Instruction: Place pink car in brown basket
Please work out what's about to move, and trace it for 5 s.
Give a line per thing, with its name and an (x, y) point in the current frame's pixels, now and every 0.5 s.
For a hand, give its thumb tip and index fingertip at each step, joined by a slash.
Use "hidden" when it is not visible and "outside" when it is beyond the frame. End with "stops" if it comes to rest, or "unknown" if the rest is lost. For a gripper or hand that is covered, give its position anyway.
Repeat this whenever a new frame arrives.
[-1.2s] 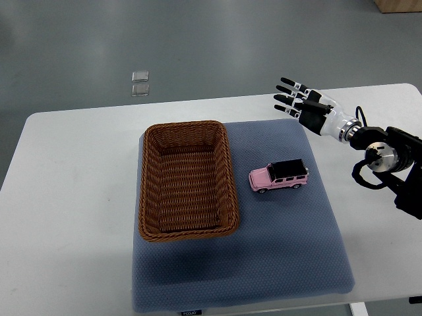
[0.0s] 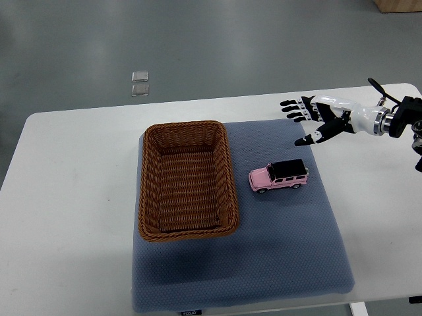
pink toy car with black roof: (279, 176) (279, 176) (279, 176) (279, 176) (279, 176) (279, 176) (278, 175) (278, 174) (280, 165) (274, 136) (216, 131)
white and black robot hand: (295, 144)/(280, 103) (303, 159)/(277, 121) (303, 163)/(273, 125) (302, 170)/(271, 131) (294, 185)/(265, 146) (285, 192)/(260, 154) (281, 190)/(259, 158) (279, 186)/(260, 165) (281, 177)/(263, 156) (276, 148)/(258, 125) (222, 142)/(201, 118)

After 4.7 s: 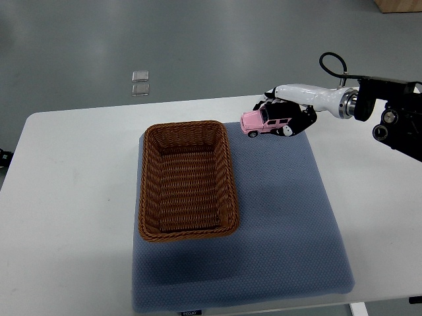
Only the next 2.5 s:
pink toy car with black roof: (270, 120) (183, 138) (184, 163) (190, 169) stops
white and black robot hand: (272, 132)/(254, 109) (190, 148)/(167, 124) (189, 171)/(166, 143) (197, 157)/(168, 116) (226, 101)/(231, 71) (295, 93)/(286, 78)

